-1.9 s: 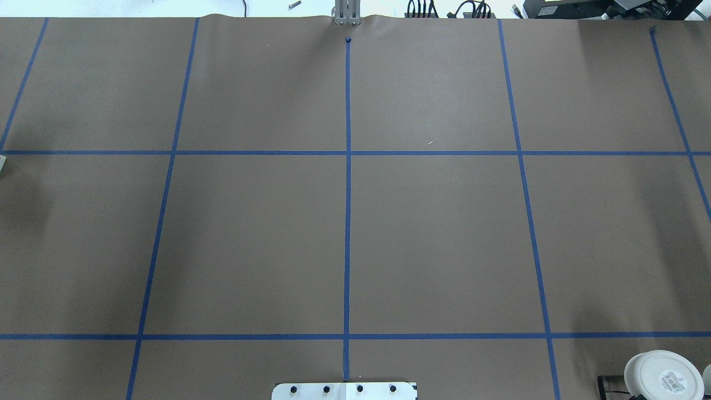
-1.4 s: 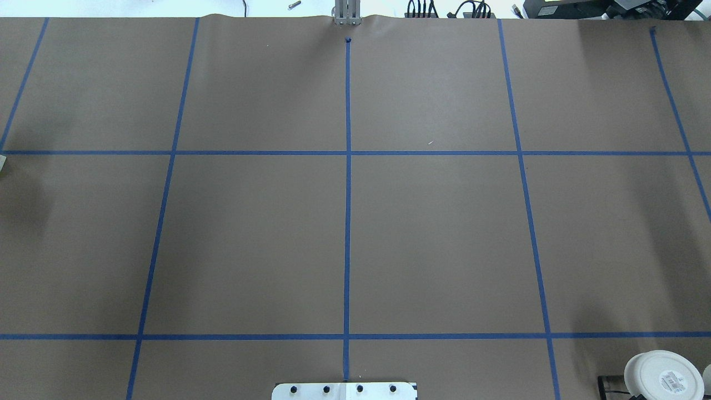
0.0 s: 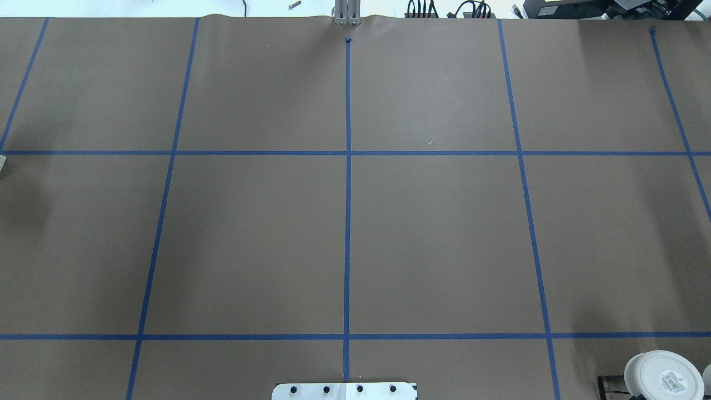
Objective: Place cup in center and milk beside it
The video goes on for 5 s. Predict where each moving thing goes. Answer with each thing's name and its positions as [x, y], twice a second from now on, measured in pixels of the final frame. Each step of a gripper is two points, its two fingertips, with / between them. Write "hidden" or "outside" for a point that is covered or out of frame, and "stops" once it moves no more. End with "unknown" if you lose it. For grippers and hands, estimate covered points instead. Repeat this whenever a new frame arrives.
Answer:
white mug: hidden hidden hidden hidden hidden hidden hidden hidden hidden [490, 143] [400, 188]
robot's right gripper: outside outside outside outside outside outside outside outside [637, 105]/[640, 105] [483, 128]/[485, 129] [390, 175]/[392, 176]

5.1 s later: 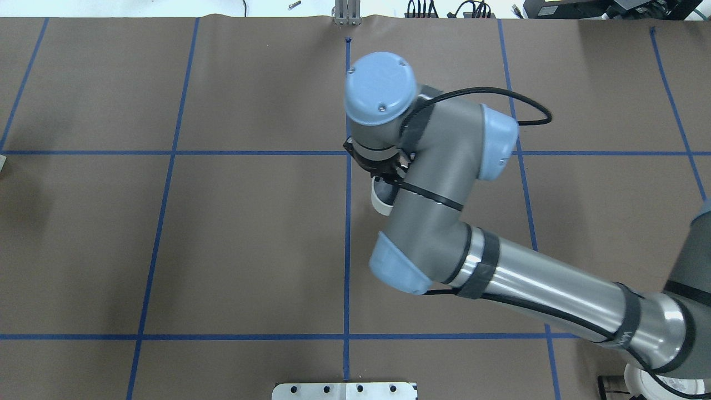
white mug: [390, 193] hidden hidden [343, 212] stops
robot's right gripper: [381, 177]/[383, 178] [339, 191]/[341, 192] [333, 199]/[335, 200] [325, 198]/[331, 202] [330, 141]/[360, 157] [476, 71]/[526, 77] [677, 60]/outside outside outside stops

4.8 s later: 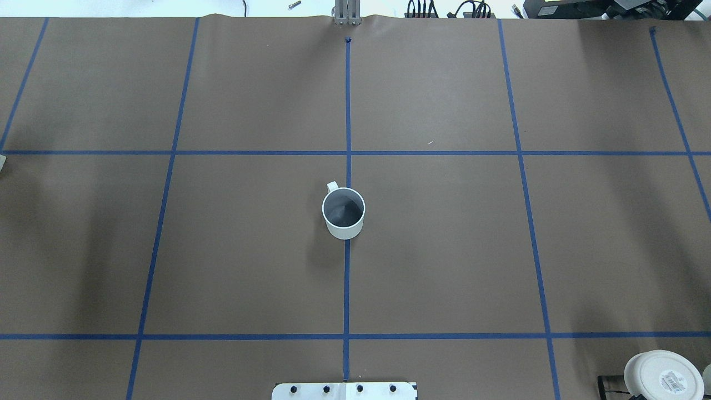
blue and white milk carton: [1, 162] [2, 161] [5, 159] [15, 147] [42, 128] [124, 122] [220, 160] [269, 193] [286, 207] [290, 208] [292, 203]
robot's left gripper: outside outside outside outside outside/[14, 97] [99, 92]/[122, 90] [209, 139]/[233, 136] [253, 169]/[278, 166] [270, 184]/[294, 183] [270, 187]/[299, 186] [254, 180]/[304, 178]

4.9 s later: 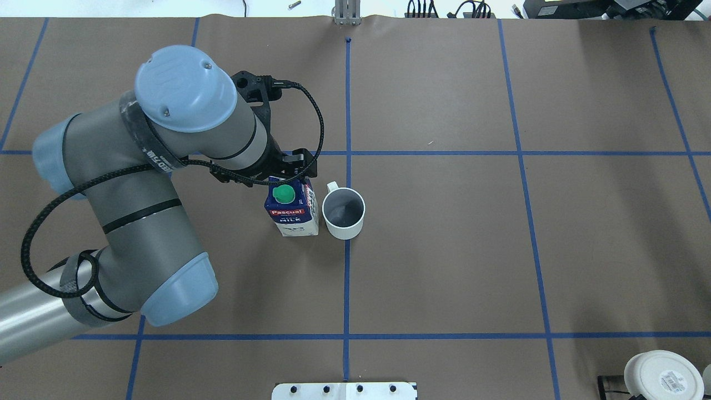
robot's left gripper: [256, 182]/[305, 180] [228, 152]/[277, 152] [103, 95]/[151, 107] outside outside outside outside outside stops

